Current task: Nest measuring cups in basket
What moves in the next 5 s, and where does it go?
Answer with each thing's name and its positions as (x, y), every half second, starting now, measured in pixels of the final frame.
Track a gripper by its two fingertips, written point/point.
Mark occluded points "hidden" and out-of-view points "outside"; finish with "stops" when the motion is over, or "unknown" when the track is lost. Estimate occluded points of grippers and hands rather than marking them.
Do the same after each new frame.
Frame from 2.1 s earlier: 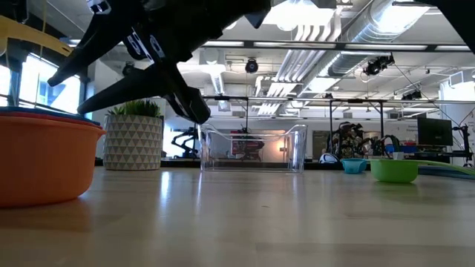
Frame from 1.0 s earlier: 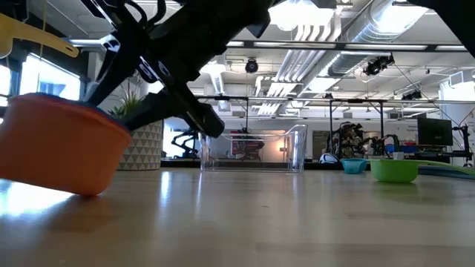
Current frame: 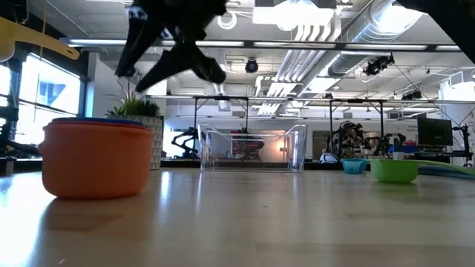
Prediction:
yellow measuring cup: (22, 39) (22, 35) (25, 60) (24, 103) (13, 140) (7, 165) hidden hidden hidden hidden hidden
robot's right gripper: (120, 75)/(137, 89) (139, 35)/(152, 49) (148, 43)/(160, 56) (152, 46)/(162, 58) (161, 50)/(171, 63) (161, 49)/(171, 62) (151, 33)/(162, 49) outside outside outside outside/(169, 11)

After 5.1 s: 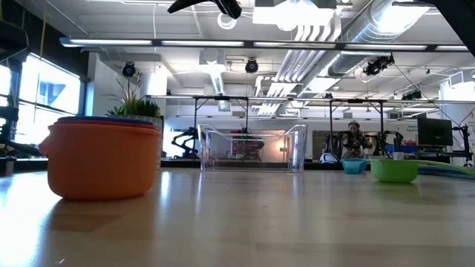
orange measuring cup with nested red and blue cups: (103, 158) (103, 158) (103, 158) (103, 158) (103, 158) (103, 158) (103, 158) (103, 158) (98, 158) (94, 159) (94, 159)
yellow measuring cup: hidden hidden hidden hidden hidden (36, 65) (104, 58) (104, 86) (98, 114) (95, 138) (94, 144)
robot's left gripper: outside outside outside outside outside outside (99, 37)/(98, 37) (84, 75)/(83, 74) (78, 99)/(77, 98) (84, 104)/(70, 99) (80, 69)/(63, 57)
robot's right gripper: outside/(169, 11) outside/(169, 11) outside/(169, 11) outside/(169, 11) outside/(168, 11) outside outside outside outside outside outside

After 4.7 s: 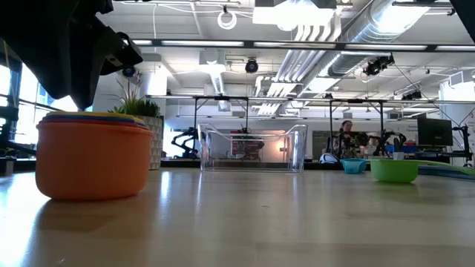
orange measuring cup with nested red and blue cups: (94, 159) (94, 159) (94, 159) (94, 159) (94, 159) (94, 159) (94, 159) (94, 159) (97, 159) (123, 158) (160, 159)
yellow measuring cup: (94, 144) (94, 144) (94, 144) (94, 144) (94, 144) (94, 144) (94, 144) (94, 144) (97, 144) (123, 145) (159, 146)
robot's left gripper: (84, 105)/(64, 97) (76, 44)/(62, 32) (54, 16)/(42, 4) (61, 4)/outside (48, 16)/(39, 5) (42, 54)/(33, 46) (9, 83)/outside outside outside (66, 166)/(45, 165) (142, 160)/(132, 160)
robot's right gripper: outside outside outside (373, 66)/(384, 67) (388, 100)/(399, 103) (334, 103)/(344, 110) (313, 99)/(322, 106) (309, 99)/(319, 107) (306, 97)/(316, 105) stops

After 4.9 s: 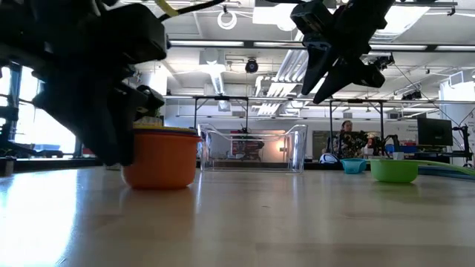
orange measuring cup with nested red and blue cups: (158, 159) (169, 158) (180, 158) (189, 157) stops
yellow measuring cup: (157, 146) (167, 147) (178, 147) (186, 148) stops
green measuring cup: (401, 170) (401, 170) (401, 170) (401, 170) (401, 170) (401, 170) (401, 169) (400, 163) (312, 100) (284, 121) (300, 157)
robot's left gripper: (130, 162)/(118, 162) (174, 157)/(168, 157) (203, 154)/(200, 154) (223, 101)/(221, 98) (223, 48)/(222, 44) (216, 30)/(218, 27) (216, 32)/(218, 29) (199, 45)/(201, 42) (164, 58)/(163, 57) (145, 60)/(143, 60) (137, 45)/(135, 44)
robot's right gripper: (304, 96)/(314, 104) (304, 96)/(314, 104) (310, 103)/(320, 110) (348, 118)/(358, 122) (383, 136)/(390, 137) (387, 159)/(391, 159) (395, 169)/(397, 169) (382, 156)/(382, 156) (297, 88)/(297, 88) (266, 111)/(266, 111) (280, 154)/(280, 154)

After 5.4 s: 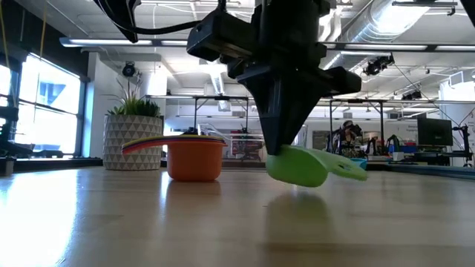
green measuring cup: (307, 166) (307, 175) (308, 175) (308, 175) (308, 175) (308, 175) (308, 175) (308, 175) (321, 177) (315, 177) (312, 172)
robot's left gripper: (136, 42)/(134, 41) (136, 42)/(134, 41) (135, 42)/(134, 41) (139, 45)/(144, 36) (185, 38)/(197, 24) (225, 76)/(242, 62) (248, 112)/(267, 98) (250, 135)/(269, 123) (260, 169)/(280, 159) (265, 169)/(283, 160) (275, 166)/(282, 162)
robot's right gripper: (277, 156)/(281, 157) (245, 123)/(258, 126) (255, 32)/(264, 35) outside outside outside outside stops

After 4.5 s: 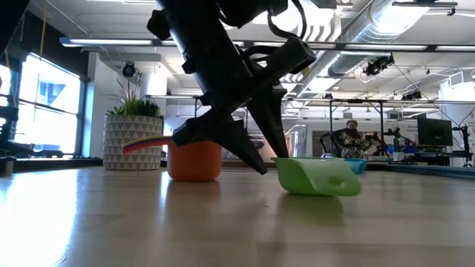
green measuring cup: (315, 177) (312, 172) (313, 170) (301, 131) (194, 65) (171, 79) (169, 101) (172, 116) (180, 125) (185, 125) (184, 143)
robot's left gripper: (265, 169)/(283, 160) (275, 166)/(282, 162) (282, 171)/(283, 171) (275, 141)/(275, 141) (190, 80)/(190, 79) (183, 82)/(183, 82) (182, 107)/(182, 106) (191, 115)/(191, 115) (195, 124)/(195, 124) stops

